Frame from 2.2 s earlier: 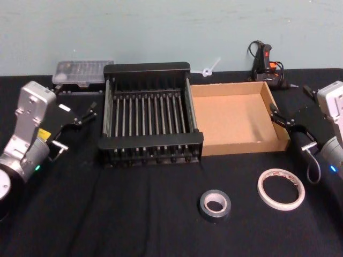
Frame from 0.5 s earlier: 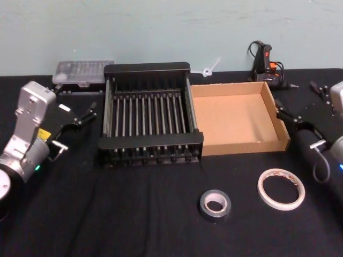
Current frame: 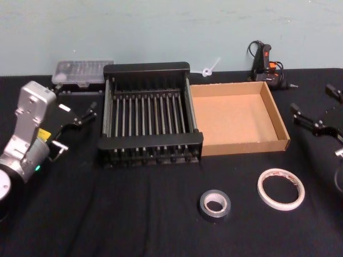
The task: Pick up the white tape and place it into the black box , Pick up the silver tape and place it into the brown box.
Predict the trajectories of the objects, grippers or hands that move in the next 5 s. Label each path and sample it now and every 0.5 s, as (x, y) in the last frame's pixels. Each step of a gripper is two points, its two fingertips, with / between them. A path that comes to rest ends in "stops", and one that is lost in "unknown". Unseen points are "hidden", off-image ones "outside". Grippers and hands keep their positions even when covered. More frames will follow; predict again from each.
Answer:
robot's right gripper: (293, 105)/(326, 88) (294, 137)/(324, 119) (292, 167)/(320, 150) (285, 176)/(312, 161) (280, 178)/(307, 163) (278, 179)/(305, 165) (277, 180)/(304, 167) (277, 180)/(304, 167) (277, 180)/(304, 167) (281, 177)/(299, 168) (289, 175)/(294, 172)

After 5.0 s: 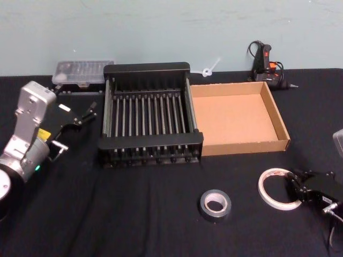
white tape roll: (282, 189) (281, 187) (276, 173) (266, 150) (243, 126) (216, 114) (191, 109) (174, 104) (172, 105) (169, 115) (162, 128)
robot's right gripper: (289, 175)/(294, 172) (291, 174)/(294, 173) (288, 166)/(291, 165) (280, 134)/(283, 132) (253, 109)/(256, 107) (226, 98)/(228, 96) (199, 92)/(201, 90) (182, 88)/(185, 86) (182, 87)/(184, 85) (178, 89)/(186, 82) (172, 93)/(191, 78)

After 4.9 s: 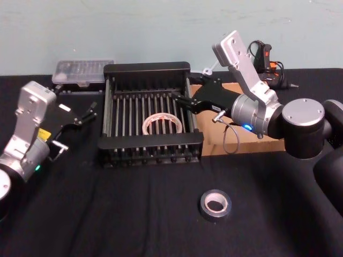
robot's right gripper: (173, 92)/(190, 79) (170, 95)/(194, 76) (183, 91)/(208, 73) (207, 111)/(232, 91) (216, 150)/(241, 130) (217, 184)/(240, 163) (216, 197)/(238, 175) (216, 203)/(238, 181) (215, 202)/(236, 181) stops

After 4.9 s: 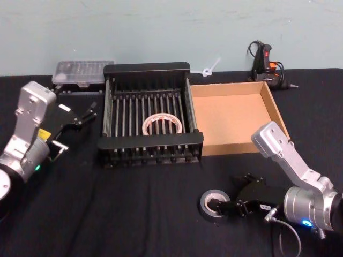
silver tape roll: (215, 206) (215, 206) (219, 204) (221, 203) (224, 187) (233, 161) (246, 124) (250, 116) (249, 115) (245, 128) (247, 128)
robot's right gripper: (212, 201)/(234, 180) (214, 199)/(233, 182) (219, 194)/(228, 186) (223, 192)/(227, 189) (222, 187)/(226, 184) (236, 150)/(241, 147) (252, 114)/(257, 112) (255, 107)/(260, 105) (254, 106)/(259, 104) (252, 107)/(260, 103) (245, 109)/(265, 101)

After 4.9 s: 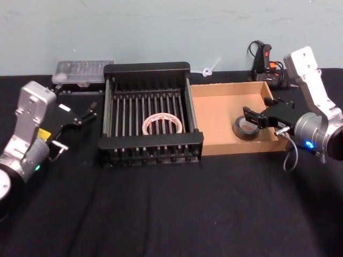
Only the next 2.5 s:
robot's right gripper: (246, 109)/(265, 101) (242, 111)/(269, 100) (263, 83)/(296, 73) (271, 87)/(306, 77) (272, 95)/(306, 86) (272, 95)/(306, 85)

